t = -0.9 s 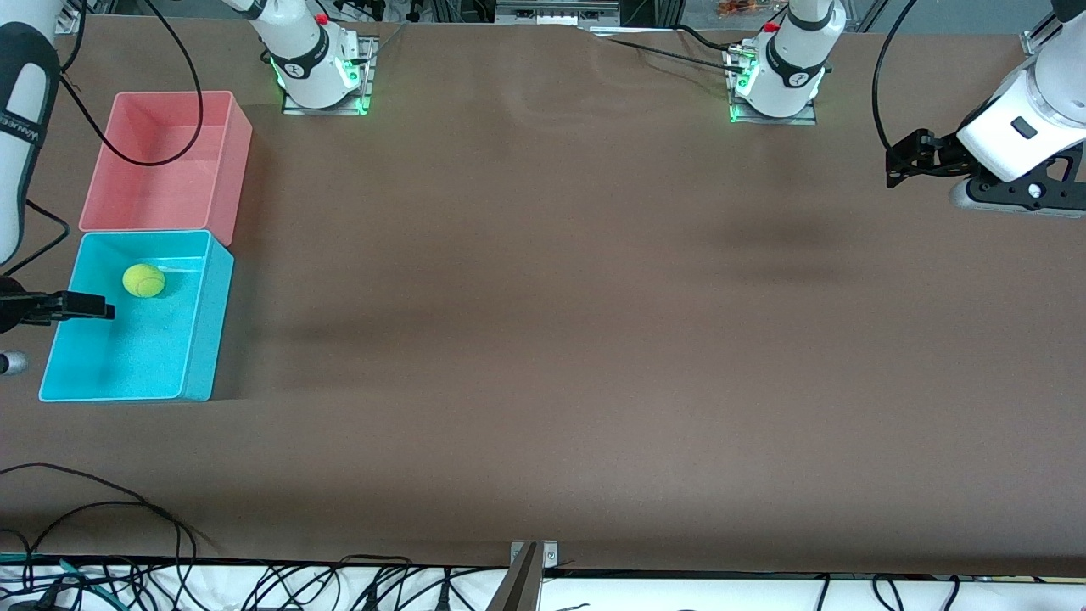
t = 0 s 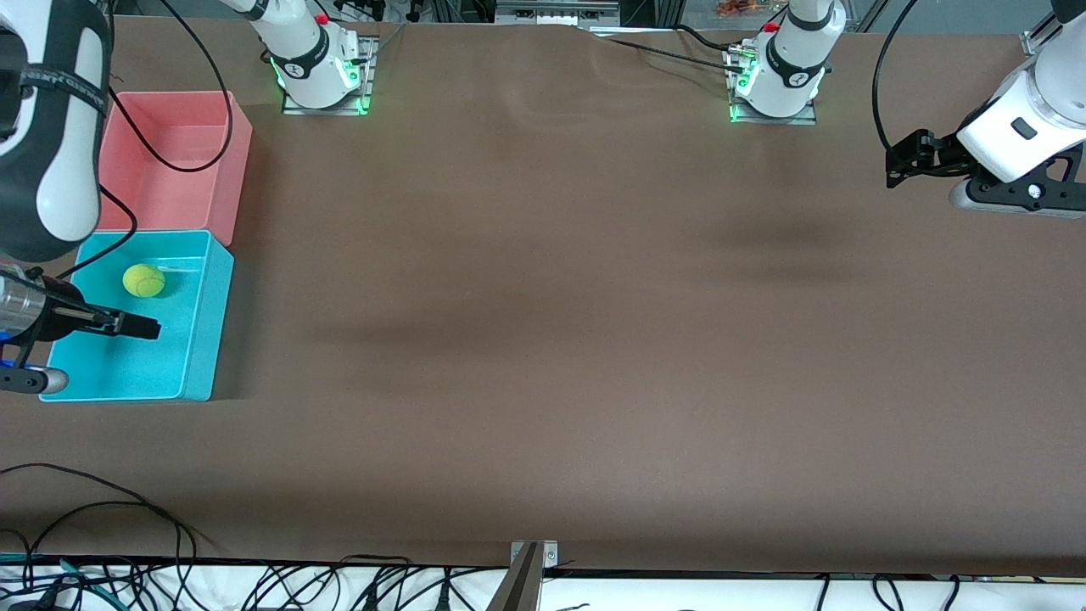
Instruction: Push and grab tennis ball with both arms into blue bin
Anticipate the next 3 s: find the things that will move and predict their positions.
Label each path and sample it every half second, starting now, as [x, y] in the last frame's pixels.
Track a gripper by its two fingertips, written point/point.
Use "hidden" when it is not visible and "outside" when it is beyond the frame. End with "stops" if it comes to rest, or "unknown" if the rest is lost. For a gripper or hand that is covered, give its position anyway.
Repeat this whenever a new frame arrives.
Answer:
robot's right gripper: [94, 321]/[154, 330] [49, 277]/[106, 289] [80, 254]/[133, 268] [87, 240]/[142, 253] [80, 234]/[138, 246] [59, 227]/[120, 241] [56, 224]/[117, 237]

